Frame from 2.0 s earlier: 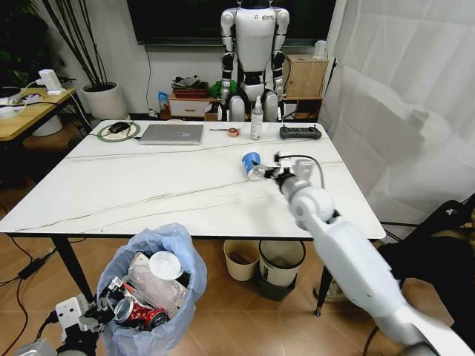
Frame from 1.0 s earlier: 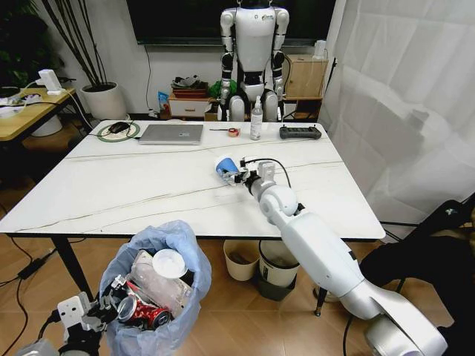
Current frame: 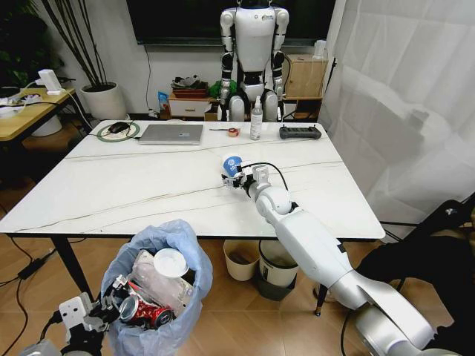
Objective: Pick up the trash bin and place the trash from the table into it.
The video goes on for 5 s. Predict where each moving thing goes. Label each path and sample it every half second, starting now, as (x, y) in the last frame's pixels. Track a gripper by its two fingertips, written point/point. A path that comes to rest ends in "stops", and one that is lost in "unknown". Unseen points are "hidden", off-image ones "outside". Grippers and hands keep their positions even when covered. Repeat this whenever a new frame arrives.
blue and white paper cup: (233, 168) (233, 167) (235, 166) (229, 165) (222, 163) (190, 217) (164, 258) (154, 276) (160, 284) (173, 292) (181, 297)
trash bin with blue liner: (157, 291) (157, 291) (157, 290) (159, 290) (160, 289) (161, 289) (162, 288) (162, 288) (166, 288) (172, 289) (183, 293)
robot's left gripper: (112, 285)/(113, 285) (112, 285)/(112, 284) (113, 284)/(113, 284) (114, 284)/(115, 284) (116, 283)/(116, 282) (117, 281)/(118, 281) (119, 280)/(119, 280) (120, 279)/(120, 279) (120, 279)/(121, 279) (130, 281)/(131, 281) (141, 277)/(142, 277)
robot's right gripper: (245, 171)/(225, 176) (249, 172)/(228, 177) (245, 174)/(234, 177) (238, 168)/(234, 169) (230, 164)/(226, 164) (202, 225)/(198, 228) (170, 274)/(166, 278) (172, 282)/(161, 291) (184, 268)/(157, 290) (261, 187)/(232, 195) (363, 187)/(331, 191)

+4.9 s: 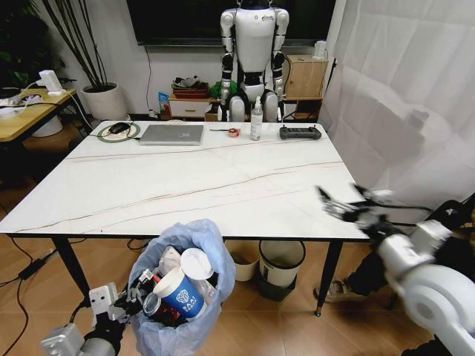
blue and white paper cup: (180, 294) (187, 307) (184, 312) (185, 311) (185, 310) (184, 310) (181, 311) (179, 311) (178, 313) (173, 316) (167, 319)
trash bin with blue liner: (181, 291) (189, 300) (187, 304) (187, 304) (187, 303) (186, 303) (184, 303) (182, 304) (181, 305) (176, 307) (169, 311)
robot's left gripper: (138, 278)/(138, 278) (152, 283)/(152, 282) (150, 285)/(150, 285) (149, 283)/(149, 283) (150, 283)/(150, 283) (149, 285)/(149, 285) (145, 289)/(145, 289) (143, 290)/(144, 290) (142, 294)/(143, 294) (141, 302)/(141, 302) (135, 310)/(136, 310)
robot's right gripper: (338, 185)/(309, 188) (409, 232)/(371, 233) (407, 240)/(369, 239) stops

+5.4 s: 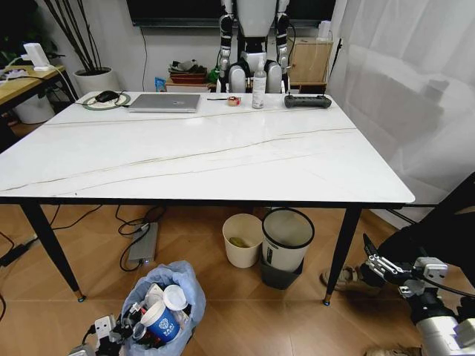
blue and white paper cup: (161, 322) (160, 314) (162, 313) (163, 313) (165, 314) (166, 313) stops
robot's left gripper: (129, 310)/(130, 309) (130, 305)/(130, 305) (132, 305)/(132, 305) (136, 305)/(136, 305) (135, 306)/(136, 306) (137, 307)/(137, 307) (140, 312)/(140, 311) (137, 309)/(140, 307) (129, 313)/(141, 307) (95, 290)/(127, 283) (86, 263)/(124, 257)

